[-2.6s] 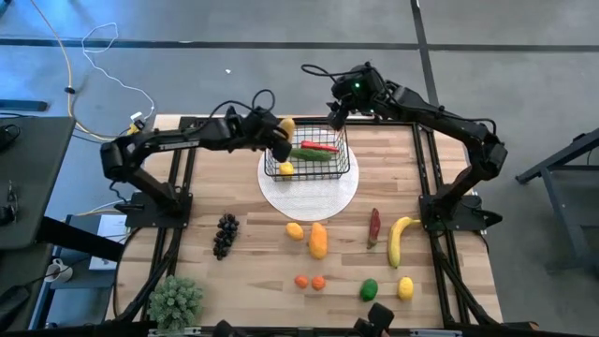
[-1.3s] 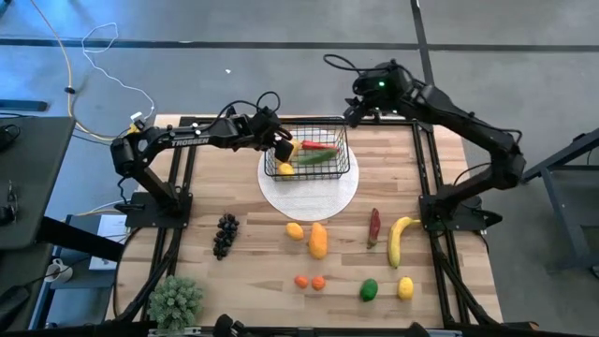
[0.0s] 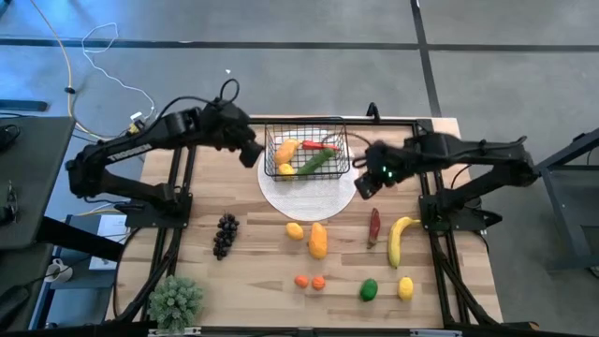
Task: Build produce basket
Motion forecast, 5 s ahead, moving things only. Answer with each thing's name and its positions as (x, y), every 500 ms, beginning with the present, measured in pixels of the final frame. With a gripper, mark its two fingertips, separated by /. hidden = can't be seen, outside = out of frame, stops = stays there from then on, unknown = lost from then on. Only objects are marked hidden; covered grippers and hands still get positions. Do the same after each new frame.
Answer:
dark red sweet potato: (373, 228) (373, 228) (373, 228) (373, 228) (374, 228) (357, 221) (336, 181) (325, 144) (320, 139) (316, 147) (314, 151)
robot's left gripper: (255, 137)/(264, 148) (254, 145)/(262, 157) stops
robot's right gripper: (361, 185)/(368, 180) (362, 211)/(371, 209) (367, 221)/(378, 221) (369, 223)/(379, 223) (372, 222)/(377, 222) (357, 216)/(358, 216) (333, 173)/(334, 173) (325, 132)/(326, 131) (317, 139)/(317, 138) (318, 143)/(318, 142) (316, 143)/(318, 135)

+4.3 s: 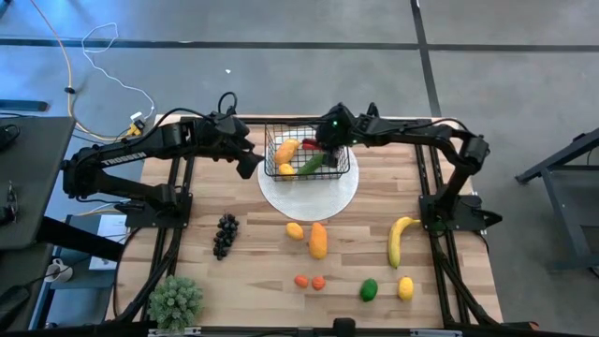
robot's left gripper: (255, 147)/(263, 158) (255, 148)/(264, 159) (255, 146)/(263, 158) (255, 148)/(263, 160) (259, 153)/(266, 172) (269, 171)/(269, 193) (292, 192)/(286, 215) (301, 207)/(293, 228) (299, 220)/(289, 239) (298, 223)/(290, 240) (295, 228)/(292, 235)
robot's right gripper: (317, 144)/(317, 142) (317, 145)/(319, 139) (318, 139)/(322, 131) (317, 137)/(322, 130) (313, 145)/(320, 138) (332, 146)/(341, 140) (347, 135)/(357, 131) (353, 129)/(364, 126) stops

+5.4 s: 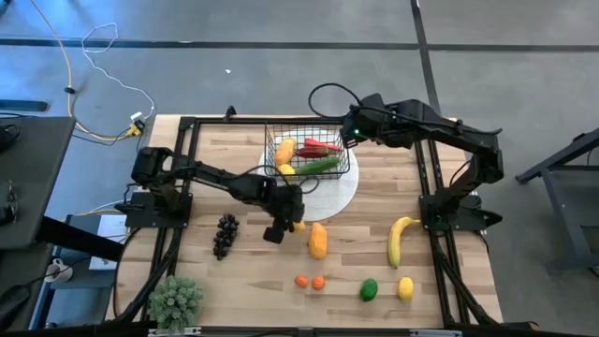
small yellow-orange fruit: (297, 225) (298, 183) (293, 150) (296, 154) (302, 157) (308, 157) stops
robot's left gripper: (296, 219)/(293, 226) (297, 179)/(296, 186) (289, 148)/(290, 155) (289, 151)/(290, 160) (287, 148)/(290, 161) (282, 134)/(286, 149) (270, 111)/(275, 128) (266, 113)/(271, 129) (268, 118)/(271, 135) (270, 124)/(273, 141) (272, 128)/(274, 146)
robot's right gripper: (360, 124)/(370, 120) (364, 122)/(373, 118) (363, 125)/(372, 120) (362, 128)/(370, 121) (362, 133)/(369, 127) (361, 149)/(370, 143) (356, 181)/(365, 176) (357, 223)/(372, 220) (365, 260)/(384, 261) (363, 277)/(382, 280) (357, 289)/(375, 291)

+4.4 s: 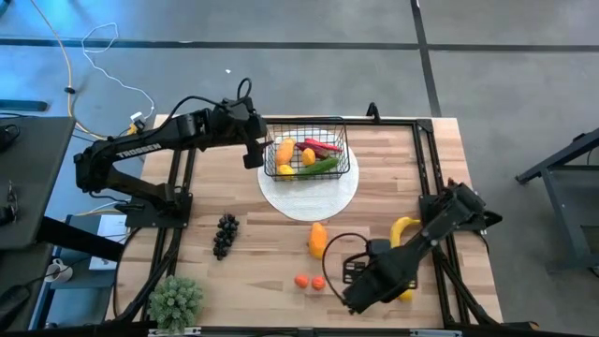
green lime: hidden hidden hidden hidden hidden hidden hidden hidden (299, 140) (296, 149) (296, 158)
robot's left gripper: (269, 123)/(272, 140) (272, 128)/(274, 146) (272, 128)/(274, 145) (272, 128)/(274, 145) (268, 125)/(272, 142) (256, 136)/(259, 152) (255, 142)/(259, 158) (249, 140)/(255, 155) stops
robot's right gripper: (366, 275)/(385, 277) (357, 287)/(375, 290) (359, 291)/(376, 294) (363, 292)/(379, 295) (362, 291)/(372, 293) (336, 257)/(346, 258) (323, 208)/(332, 205) (306, 174)/(313, 169) (299, 150)/(304, 145) (294, 156)/(298, 152) (298, 164)/(303, 157)

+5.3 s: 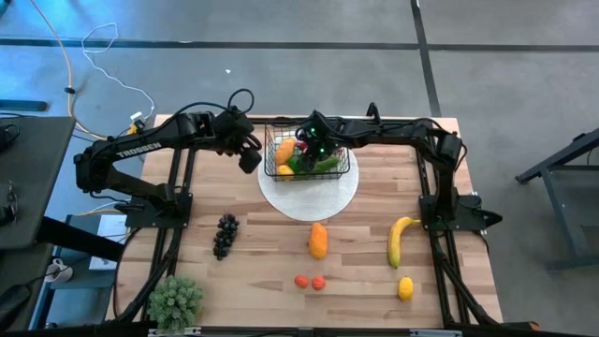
bunch of dark grapes: (225, 236) (225, 236) (225, 236) (225, 236) (225, 236) (224, 235) (224, 233) (239, 219) (257, 198) (266, 176) (275, 154)
robot's left gripper: (246, 142)/(256, 153) (244, 157)/(253, 168) (232, 185)/(243, 195) (220, 206)/(232, 215) (219, 217)/(232, 224) (220, 222)/(233, 228) (229, 224)/(231, 227) (248, 224)/(248, 224) (273, 198)/(273, 198) (284, 148)/(284, 148) (284, 138)/(284, 138)
robot's right gripper: (297, 163)/(304, 155) (298, 150)/(306, 142) (304, 136)/(314, 128) (304, 137)/(315, 127) (299, 153)/(311, 142) (296, 163)/(308, 152) (300, 160)/(312, 149) (314, 141)/(326, 130) (325, 128)/(338, 116) (334, 114)/(347, 102) (342, 101)/(354, 89)

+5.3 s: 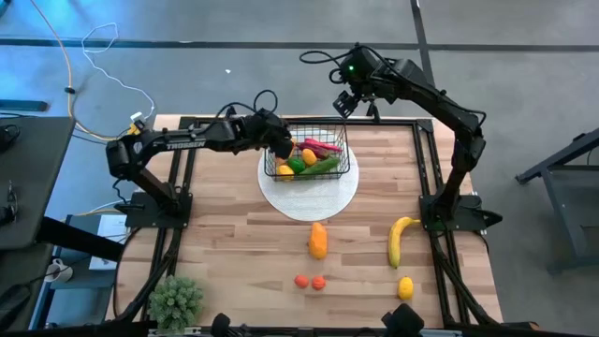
bunch of dark grapes: (280, 140) (277, 137) (290, 146) stops
robot's left gripper: (280, 134)/(280, 134) (276, 130)/(280, 133) (273, 127)/(281, 131) (268, 119)/(275, 125) (249, 120)/(255, 126) (245, 125)/(251, 132) stops
robot's right gripper: (344, 98)/(357, 86) (345, 98)/(357, 86) (349, 99)/(362, 88) (349, 125)/(362, 115) (344, 157)/(359, 148) (331, 195)/(348, 190) (313, 222)/(329, 222) (308, 236)/(323, 237) (303, 235)/(318, 236) (308, 235)/(324, 236) (310, 234)/(326, 234)

